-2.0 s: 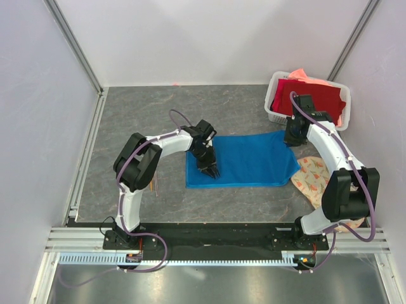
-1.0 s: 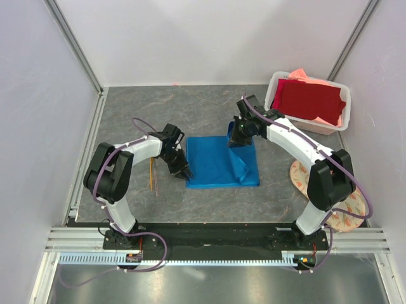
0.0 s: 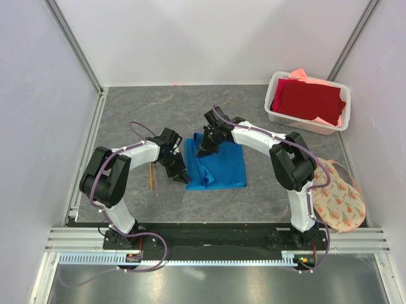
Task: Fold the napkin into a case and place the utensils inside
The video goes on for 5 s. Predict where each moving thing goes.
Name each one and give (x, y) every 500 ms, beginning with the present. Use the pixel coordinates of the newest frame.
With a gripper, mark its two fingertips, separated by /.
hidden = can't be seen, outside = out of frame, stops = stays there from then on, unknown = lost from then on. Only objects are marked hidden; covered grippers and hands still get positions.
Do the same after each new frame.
blue cloth napkin: (215, 163) (215, 163) (214, 163) (214, 163) (214, 163) (214, 165) (214, 173) (214, 173) (221, 167) stops
robot's left gripper: (188, 182)/(190, 181) (188, 182)/(190, 181) (187, 183)/(190, 182) (185, 180)/(187, 178) (194, 163)/(196, 162) (192, 182)/(194, 181) (205, 190)/(209, 189) (188, 162)/(190, 161) (186, 165)/(187, 165) (191, 159)/(192, 158) (197, 166)/(198, 165)
robot's right gripper: (197, 155)/(197, 155) (192, 158)/(192, 158) (190, 158)/(190, 158) (189, 152)/(197, 155) (224, 173)/(228, 174) (241, 177)/(243, 177) (244, 154)/(252, 154) (234, 172)/(240, 173) (244, 158)/(252, 158) (230, 164)/(238, 164) (230, 187)/(237, 187)

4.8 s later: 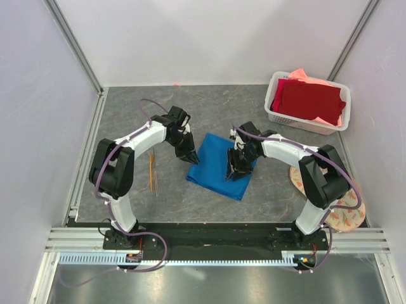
blue cloth napkin: (223, 166) (223, 167) (223, 165) (223, 164) (223, 166) (224, 169) (224, 173) (223, 178) stops
robot's left gripper: (198, 163)/(199, 162) (192, 175)/(193, 175) (191, 175)/(193, 174) (192, 173)/(194, 172) (190, 180)/(192, 180) (192, 182)/(193, 181) (193, 200)/(195, 199) (197, 202)/(199, 201) (196, 198)/(198, 197) stops
robot's right gripper: (226, 179)/(233, 179) (233, 190)/(239, 191) (234, 184)/(241, 185) (205, 148)/(209, 149) (201, 140)/(201, 140) (201, 135)/(204, 137) (236, 149)/(249, 153) (254, 198)/(259, 200) (251, 200)/(256, 203) (252, 203)/(254, 204) (251, 200)/(251, 200)

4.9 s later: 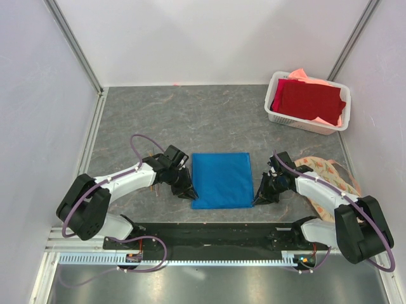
robot's left gripper: (195, 198)/(197, 197) (191, 205)/(193, 204) (192, 206)/(194, 205) (194, 207)/(195, 206) (194, 207)/(196, 206) (193, 208)/(195, 207) (191, 205)/(192, 204) (191, 206)/(192, 205) (192, 209)/(192, 209) (190, 207)/(193, 206) (202, 183)/(203, 183)
robot's right gripper: (252, 203)/(252, 203) (242, 188)/(242, 188) (213, 165)/(213, 165) (201, 160)/(201, 160) (199, 160)/(199, 160) (193, 156)/(196, 157) (217, 154)/(225, 156) (236, 167)/(239, 167) (230, 167)/(232, 168) (225, 163)/(227, 164) (226, 164)/(231, 165)

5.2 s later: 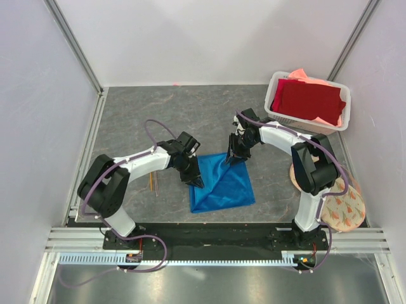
robot's left gripper: (203, 186)/(203, 186) (199, 191)/(200, 191) (200, 187)/(203, 187) (197, 201)/(199, 201) (196, 206)/(197, 205) (199, 201)/(200, 201) (197, 206)/(199, 206) (194, 173)/(203, 169) (187, 160)/(197, 156) (187, 162)/(194, 160) (188, 165)/(192, 163)
robot's right gripper: (226, 163)/(230, 164) (232, 159)/(233, 160) (231, 157)/(237, 158) (213, 176)/(217, 176) (214, 177)/(218, 178) (226, 161)/(230, 162) (233, 153)/(237, 153) (233, 145)/(244, 146) (224, 160)/(232, 160) (237, 180)/(239, 180) (239, 183)/(240, 183)

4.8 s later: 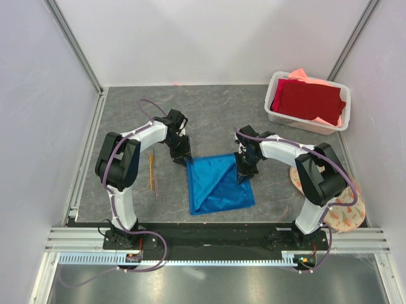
blue cloth napkin: (220, 183) (223, 181) (223, 177) (224, 177) stops
robot's left gripper: (187, 165)/(193, 163) (190, 163)/(192, 162) (188, 161)/(195, 159) (176, 165)/(183, 161) (168, 178)/(175, 173) (166, 182)/(173, 177) (165, 184)/(172, 178) (159, 180)/(165, 173) (169, 180)/(179, 169) (176, 179)/(188, 166) (182, 174)/(192, 165)
robot's right gripper: (238, 182)/(239, 182) (242, 179)/(243, 179) (237, 167)/(243, 166) (204, 192)/(210, 189) (198, 203)/(204, 199) (198, 205)/(204, 202) (199, 206)/(205, 202) (202, 204)/(202, 204) (205, 197)/(205, 197) stops

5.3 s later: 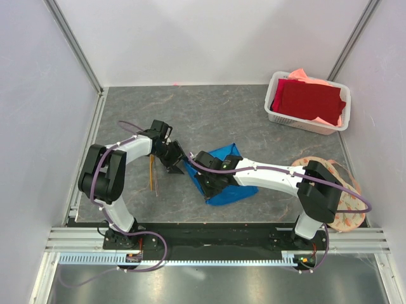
blue cloth napkin: (221, 175) (222, 175) (202, 167) (184, 160) (182, 161) (197, 172) (203, 177) stops
robot's left gripper: (183, 172)/(192, 165) (188, 168)/(192, 165) (187, 143)/(187, 143) (160, 102)/(160, 102) (207, 139)/(207, 139) (220, 150)/(224, 149) (220, 142)/(233, 139) (221, 189)/(230, 191) (220, 202)/(228, 204) (216, 208)/(223, 209) (218, 208)/(220, 209)
robot's right gripper: (206, 197)/(206, 197) (206, 195)/(206, 195) (192, 181)/(192, 181) (153, 154)/(153, 154) (200, 184)/(200, 184) (218, 197)/(218, 198) (238, 192)/(251, 198) (242, 167)/(247, 170) (240, 180)/(241, 181) (232, 209)/(236, 211) (224, 206)/(229, 209)

